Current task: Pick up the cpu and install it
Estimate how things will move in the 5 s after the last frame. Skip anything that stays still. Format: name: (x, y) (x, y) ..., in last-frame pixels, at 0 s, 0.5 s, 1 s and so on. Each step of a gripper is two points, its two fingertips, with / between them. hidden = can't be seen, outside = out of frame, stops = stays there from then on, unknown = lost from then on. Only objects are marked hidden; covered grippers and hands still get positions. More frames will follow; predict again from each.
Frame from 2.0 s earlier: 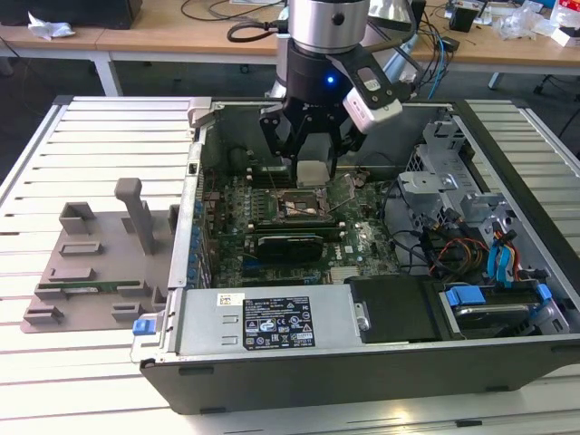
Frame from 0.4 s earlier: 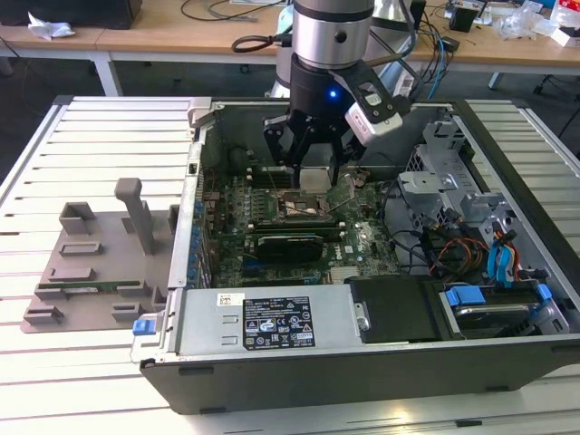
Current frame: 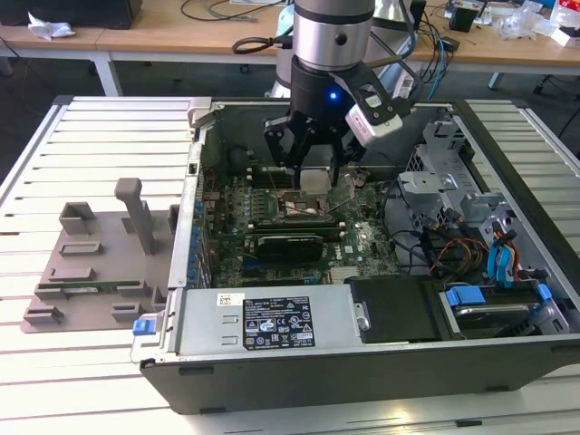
silver square CPU: (314, 181) (316, 184) (316, 186) (316, 189) (316, 191) (316, 193) (316, 195) (316, 197) (317, 199) stops
gripper: (330, 183)/(298, 186) (330, 186)/(299, 188) (330, 188)/(299, 190) (331, 190)/(300, 192) (330, 191)/(300, 194) (330, 194)/(300, 196) (330, 196)/(300, 199) (330, 198)/(300, 200) (331, 200)/(301, 202) stops

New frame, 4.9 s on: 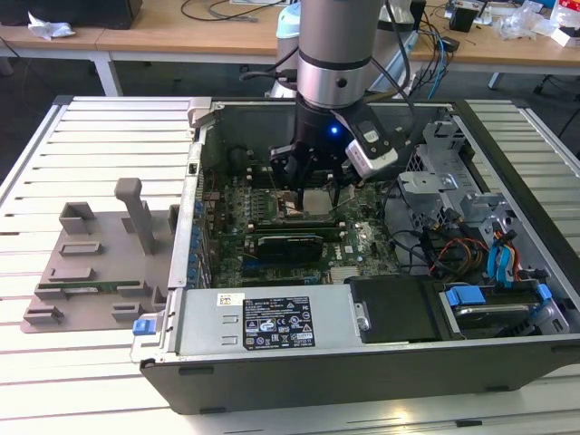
silver square CPU: (317, 203) (317, 205) (317, 207) (317, 209) (317, 211) (317, 213) (317, 215) (318, 216) (318, 213) (317, 209) (315, 204)
gripper: (331, 204)/(301, 206) (331, 206)/(301, 208) (330, 208)/(301, 210) (330, 210)/(301, 212) (330, 212)/(301, 215) (330, 214)/(302, 217) (330, 216)/(302, 218) (331, 216)/(303, 219) (330, 213)/(302, 215) (330, 210)/(302, 212) (330, 207)/(302, 209)

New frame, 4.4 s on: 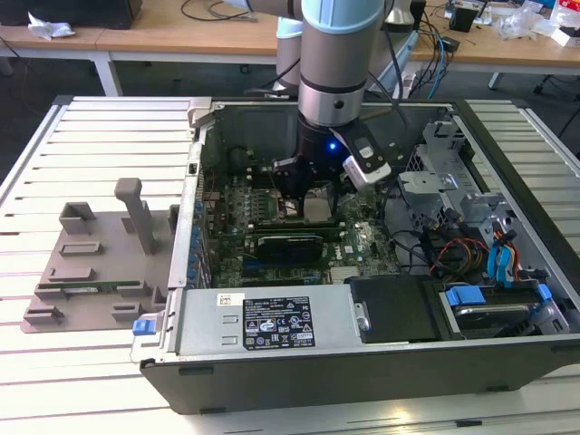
silver square CPU: (317, 210) (315, 205) (313, 200) (311, 195) (309, 190) stops
gripper: (330, 210)/(302, 213) (330, 208)/(302, 210) (328, 198)/(301, 200) (322, 193)/(295, 196) (320, 191)/(293, 193) stops

